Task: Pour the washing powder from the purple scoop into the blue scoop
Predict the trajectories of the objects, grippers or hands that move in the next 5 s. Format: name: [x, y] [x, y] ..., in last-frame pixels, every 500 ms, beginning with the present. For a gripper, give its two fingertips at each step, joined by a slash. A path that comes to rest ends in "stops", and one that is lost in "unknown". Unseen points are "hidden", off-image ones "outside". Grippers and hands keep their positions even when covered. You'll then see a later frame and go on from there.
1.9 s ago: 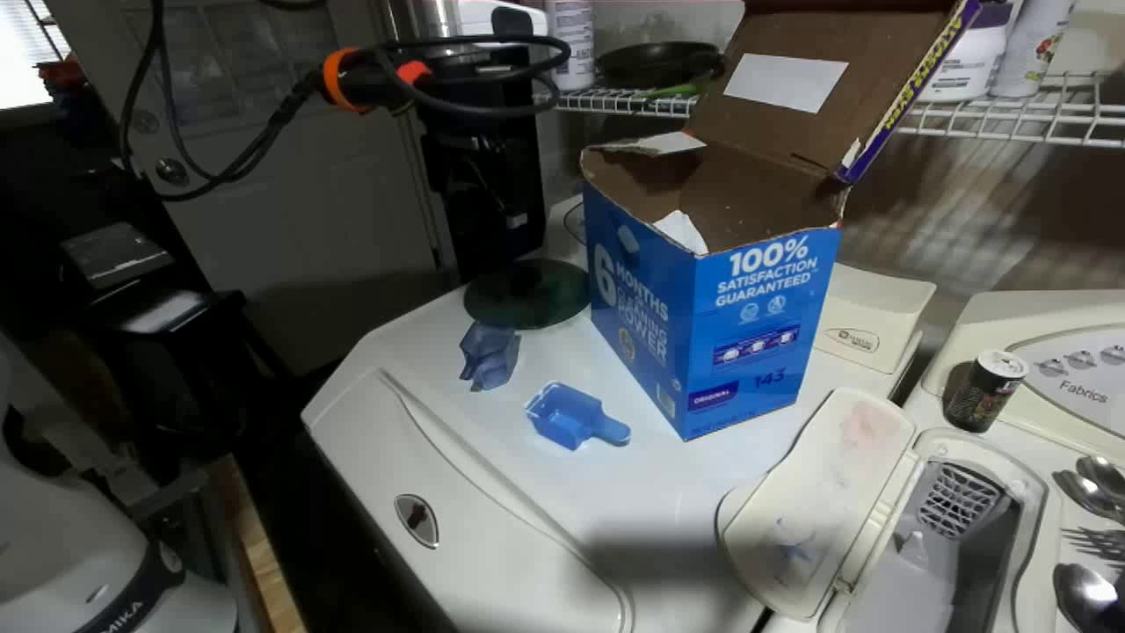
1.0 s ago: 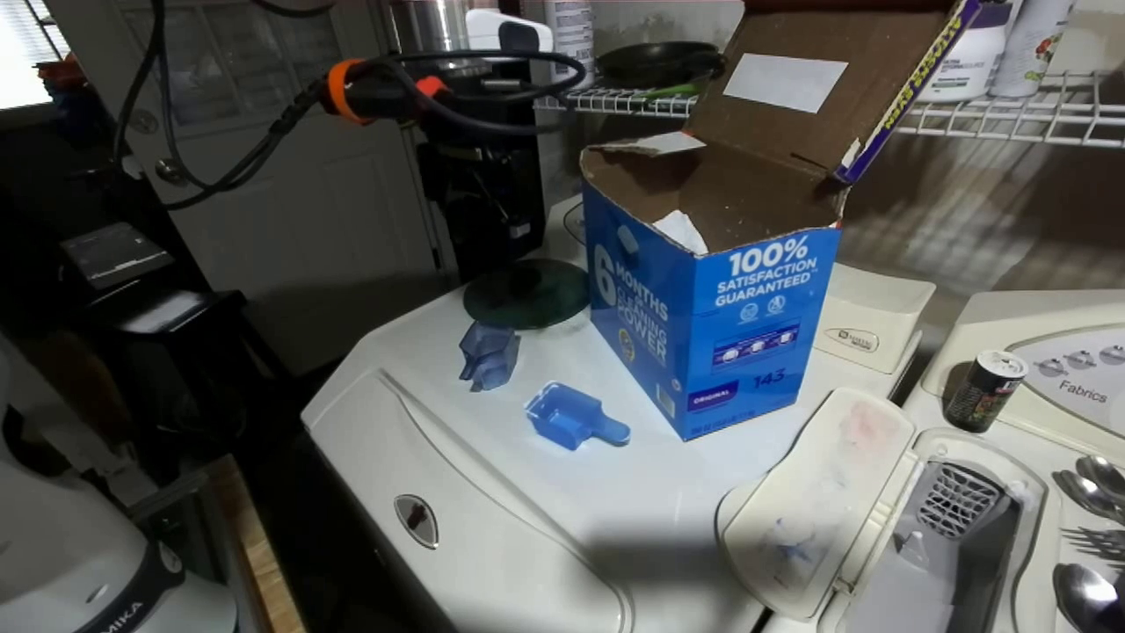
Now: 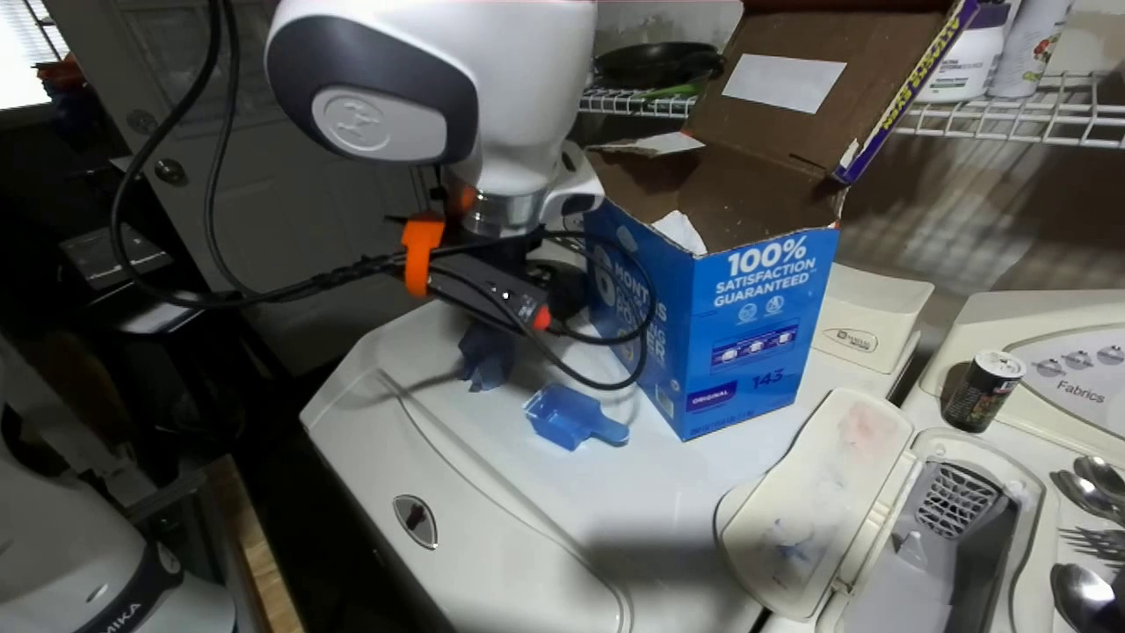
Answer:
gripper: [512, 324]/[444, 292] [492, 342]/[434, 295] [504, 355]/[458, 300] [507, 385]/[467, 329] [498, 388]/[459, 333] [494, 389]/[455, 335] [484, 391]/[444, 337] [477, 390]/[444, 346] stops

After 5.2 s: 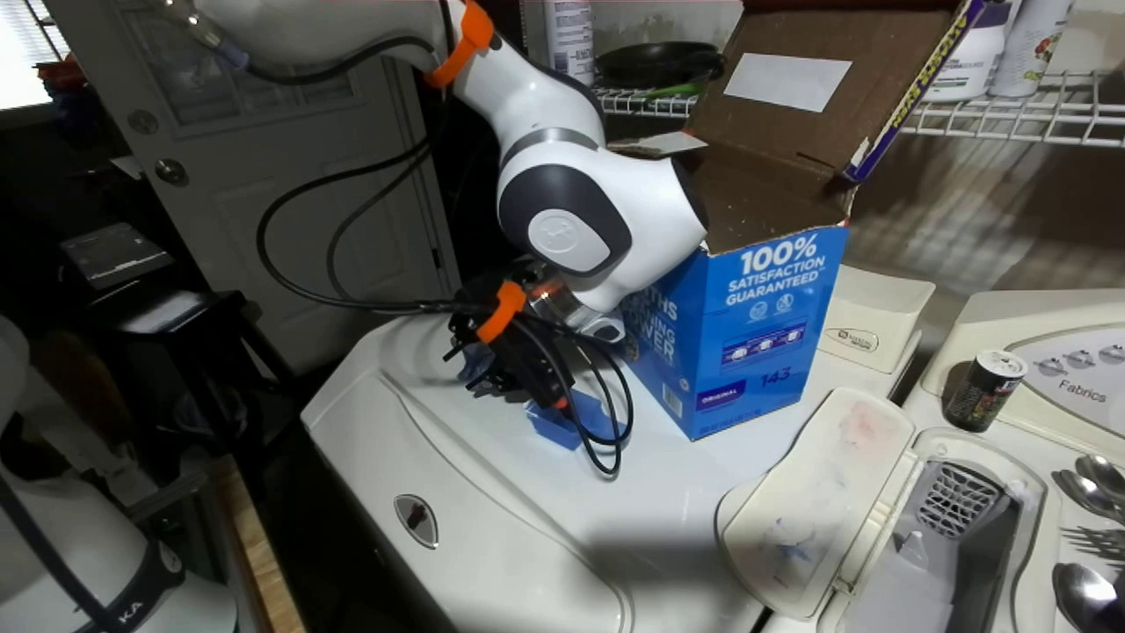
purple translucent scoop: [489, 355] [490, 358] [492, 359] [494, 358] [494, 350] [498, 347] [503, 344] [508, 348] [515, 355] [517, 372] [518, 379]
gripper: [469, 389]/[448, 362] [461, 381]/[455, 373] [462, 380]/[456, 373] [464, 378]/[457, 371] [458, 366]/[452, 360] [468, 344]/[461, 337] [464, 351]/[457, 344] [451, 356]/[444, 349] [456, 362]/[450, 356] [455, 376]/[450, 370] [451, 385]/[446, 380]

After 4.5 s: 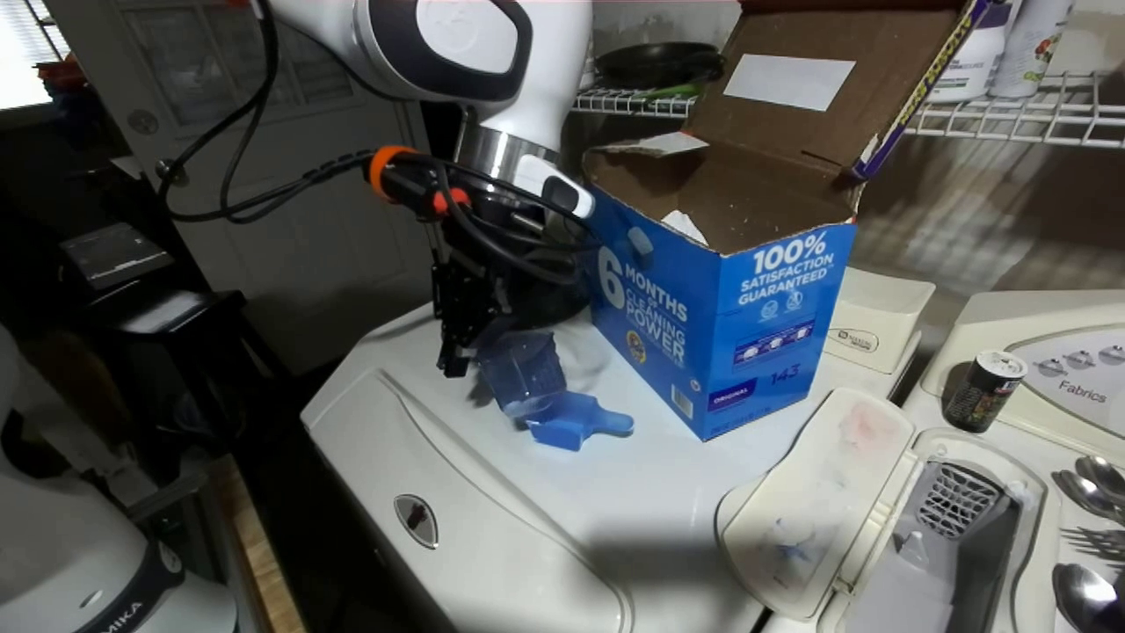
purple translucent scoop: [517, 373] [519, 380] [520, 387] [535, 385] [541, 383] [541, 384] [540, 381] stops
gripper: [455, 376]/[450, 371] [451, 385]/[446, 381] [454, 383]/[450, 380] [471, 381]/[466, 379] [475, 376]/[470, 375] [476, 375]/[471, 374] [479, 368]/[474, 368] [478, 365]/[473, 366] [477, 363]/[472, 365] [475, 363]/[470, 365] [468, 361]/[463, 364]

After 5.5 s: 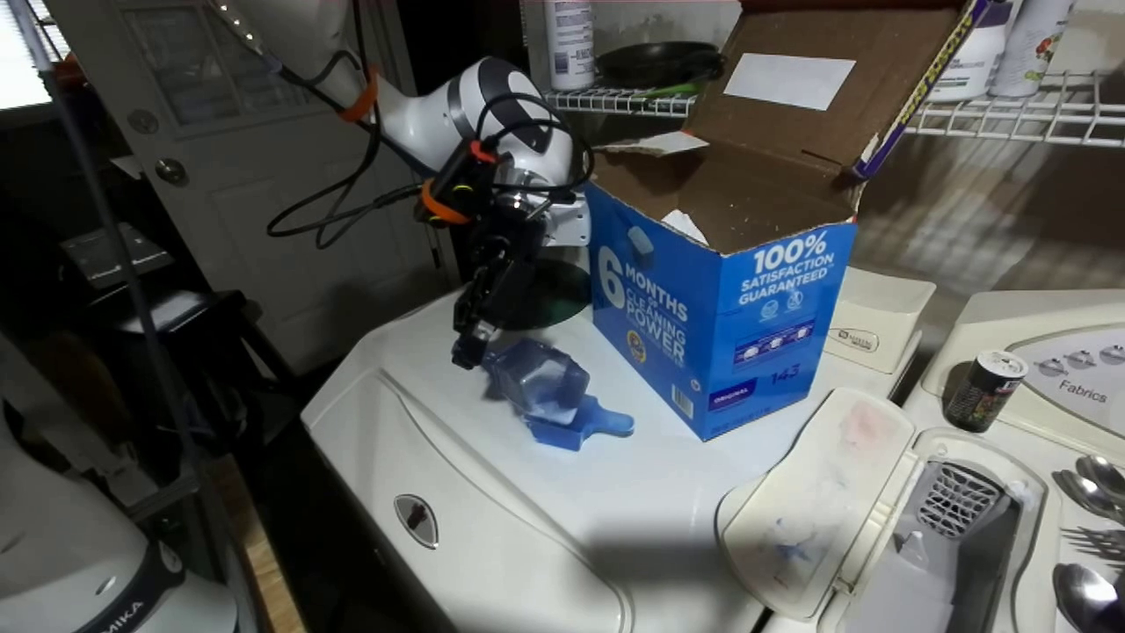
purple translucent scoop: [534, 380] [540, 377] [546, 374] [550, 369] [550, 366] [550, 364] [546, 362] [543, 360] stops
gripper: [470, 361]/[465, 364] [475, 358]/[470, 362] [483, 356]/[477, 361] [488, 352]/[482, 357] [488, 348]/[482, 353] [489, 345]/[483, 351] [485, 345]/[479, 351] [484, 338]/[478, 345] stops

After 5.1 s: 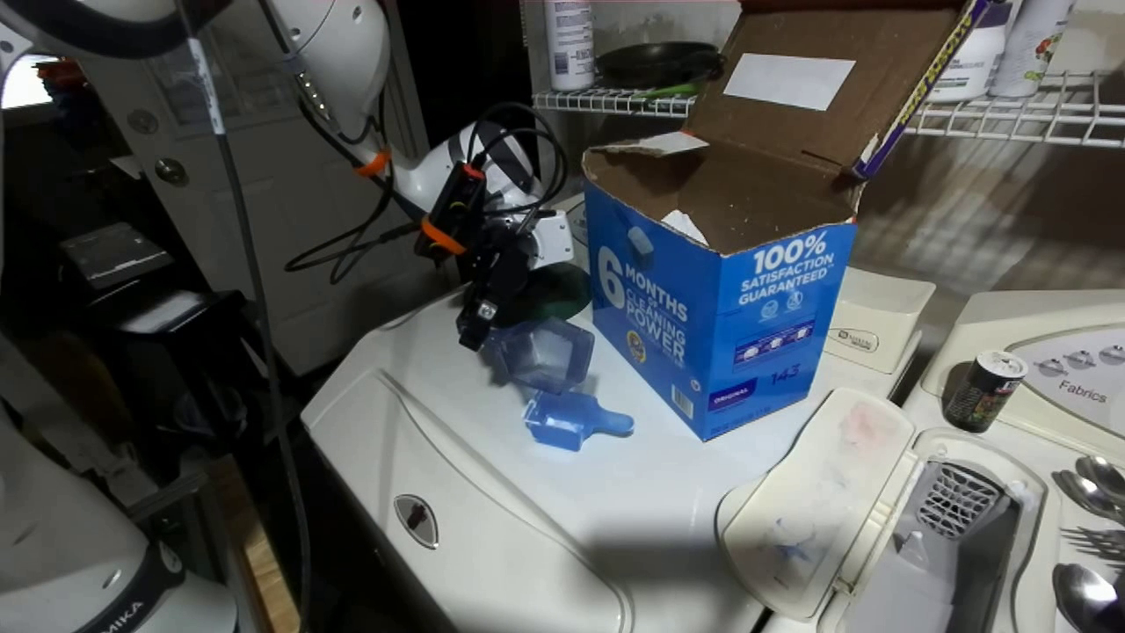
purple translucent scoop: [538, 355] [537, 351] [543, 344] [550, 343] [555, 346] [564, 344] [564, 339] [559, 328] [545, 315] [530, 306] [517, 301]
gripper: [477, 335]/[472, 343] [476, 333]/[471, 341] [485, 327]/[481, 334] [492, 331]/[488, 337] [500, 332]/[496, 337] [513, 337]/[509, 340] [515, 337]/[510, 339] [514, 331]/[509, 331] [500, 324]/[495, 323] [488, 312]/[482, 310] [478, 318]/[471, 315]

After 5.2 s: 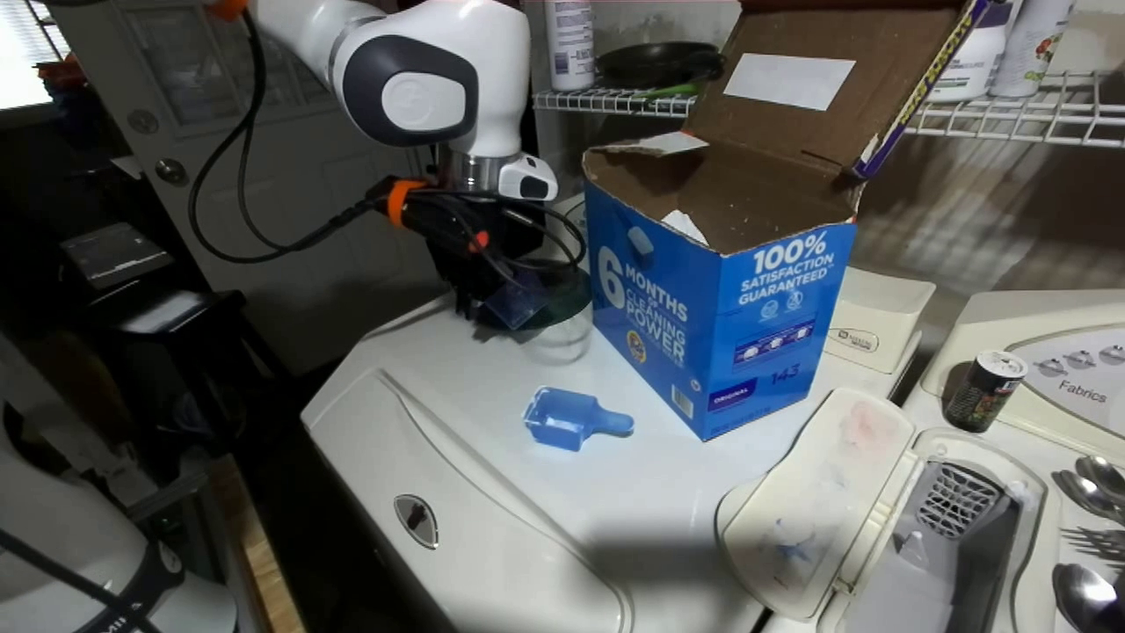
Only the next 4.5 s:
purple translucent scoop: [512, 299] [503, 296] [497, 302] [491, 309] [483, 319] [472, 328] hidden hidden hidden hidden
gripper: [471, 317]/[465, 313] [462, 318]/[455, 313] [451, 320]/[445, 314] [443, 318]/[438, 311] [441, 326]/[436, 318] [432, 331]/[427, 323] [430, 344]/[426, 336] [428, 357]/[424, 349] stops

